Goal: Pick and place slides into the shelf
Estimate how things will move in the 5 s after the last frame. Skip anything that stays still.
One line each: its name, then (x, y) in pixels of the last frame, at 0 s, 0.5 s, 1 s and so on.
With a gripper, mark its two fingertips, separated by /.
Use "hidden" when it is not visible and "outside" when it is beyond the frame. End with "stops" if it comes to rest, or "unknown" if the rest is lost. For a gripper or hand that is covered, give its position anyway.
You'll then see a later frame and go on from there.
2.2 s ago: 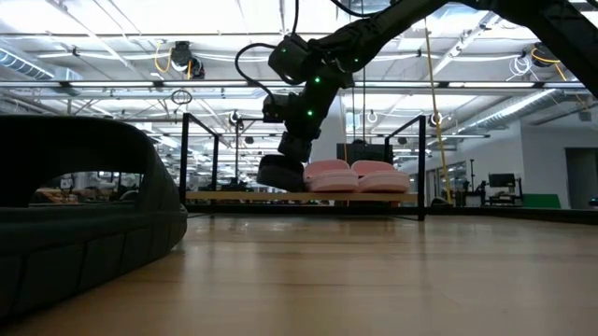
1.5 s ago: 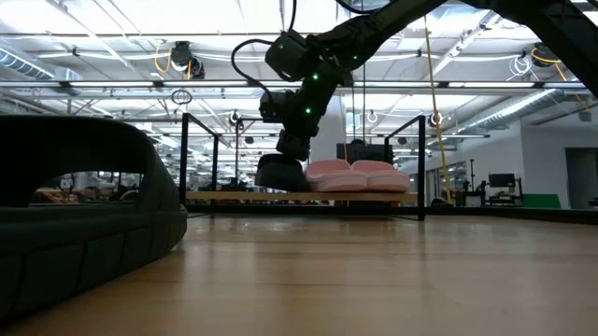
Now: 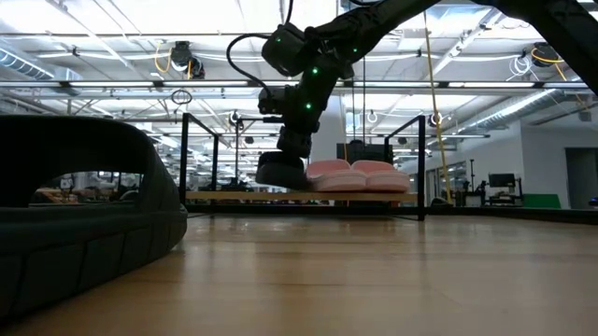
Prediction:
black slide sandal: (283, 172) (283, 172) (283, 173) (284, 175) (285, 176) (285, 176) (285, 176) (284, 175) (283, 175) (285, 174) (296, 175)
pink slide sandal: (335, 175) (335, 175) (335, 175) (335, 175) (335, 175) (335, 175) (335, 175) (335, 175) (335, 175) (338, 175) (352, 176)
pink slide sandal: (380, 176) (380, 176) (380, 176) (380, 176) (380, 176) (380, 176) (380, 176) (380, 176) (380, 176) (383, 176) (397, 176)
wooden shelf with black frame: (303, 173) (303, 173) (303, 173) (303, 173) (303, 173) (303, 173) (303, 173) (303, 173) (303, 173) (306, 173) (321, 173)
robot's right gripper: (286, 156)/(286, 156) (290, 157)/(290, 157) (288, 158)/(288, 158) (287, 160)/(287, 158) (283, 163)/(285, 158) (278, 163)/(281, 157) (281, 163)/(283, 160) (282, 162)/(283, 161) (287, 162)/(288, 162) (293, 161)/(293, 161) (301, 164)/(301, 164)

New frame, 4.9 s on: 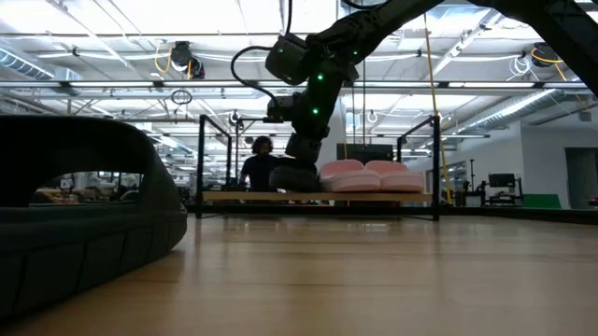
robot's right gripper: (301, 164)/(301, 164) (299, 164)/(300, 163) (297, 165)/(297, 163) (295, 167)/(297, 161) (296, 160)/(298, 155) (266, 116)/(269, 114) (247, 99)/(249, 97) (252, 69)/(251, 70) (347, 18)/(349, 26) outside outside

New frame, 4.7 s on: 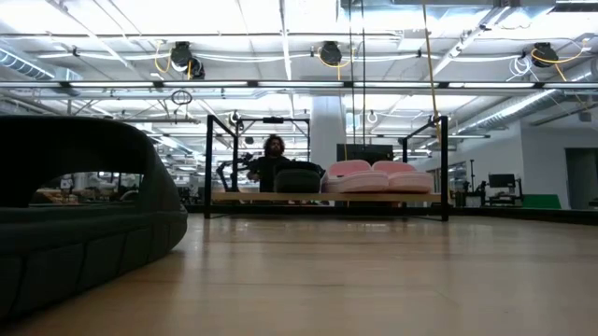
robot's left gripper: outside outside outside outside outside (46, 38)/(36, 28) (51, 58)/(42, 50) (32, 60)/(20, 46) (9, 72)/outside (66, 94)/(49, 84) (61, 162)/(56, 171)

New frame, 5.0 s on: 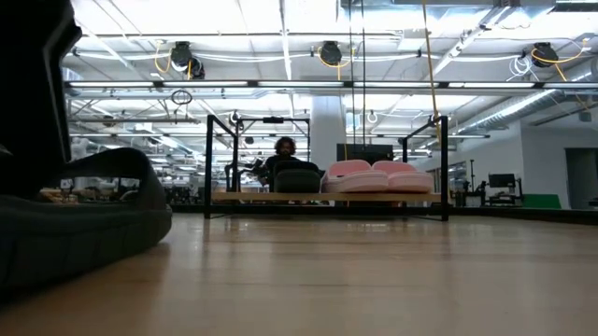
black slide sandal: (77, 217) (86, 213) (89, 210) (92, 209) (92, 209) (92, 209) (92, 209) (96, 209) (116, 209) (136, 209) (140, 209)
robot's left gripper: (61, 162)/(56, 171) (105, 156)/(105, 157) (130, 115)/(130, 115) (122, 76)/(122, 76) (102, 76)/(103, 76) (90, 79)/(84, 74) (74, 106)/(64, 108) (70, 148)/(59, 161) (92, 188)/(86, 209) (164, 207)/(164, 208) (162, 188)/(158, 195)

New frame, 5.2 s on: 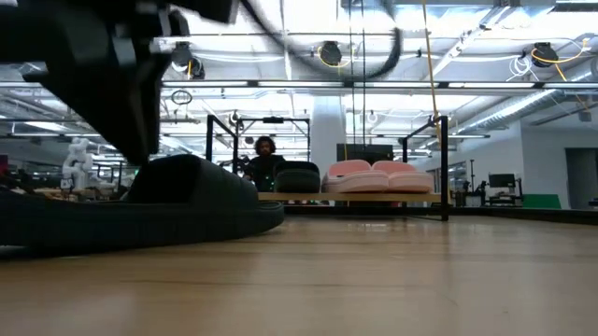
black slide sandal: (140, 209) (140, 209) (140, 209) (140, 209) (141, 210) (157, 51) (188, 57) (220, 63) (247, 76) (259, 117) (255, 137)
robot's left gripper: (149, 154)/(140, 164) (160, 128)/(131, 154) (175, 139)/(146, 171) (205, 159)/(182, 190) (203, 199)/(202, 202) (218, 70)/(218, 70) outside (242, 47)/(242, 47) (256, 69)/(256, 69) (269, 116)/(269, 116) (258, 132)/(258, 132)

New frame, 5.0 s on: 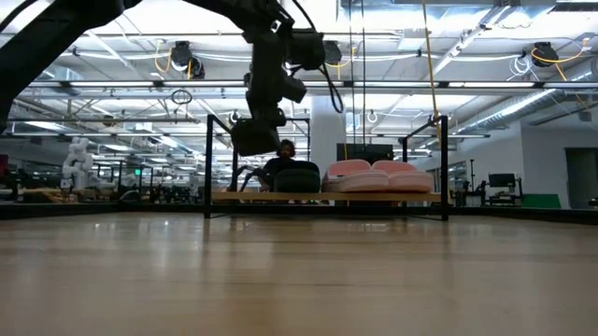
black slide sandal: (255, 136) (251, 144) (247, 159) (248, 171) (249, 171) (246, 174) stops
robot's left gripper: (260, 131)/(260, 131) (254, 139)/(254, 139) (252, 155)/(252, 155) (254, 166)/(254, 166) (258, 165)/(258, 165) (254, 169)/(254, 169) (257, 172)/(257, 172) (258, 175)/(258, 175) (257, 175)/(257, 175) (259, 175)/(260, 176) (259, 171)/(261, 175)

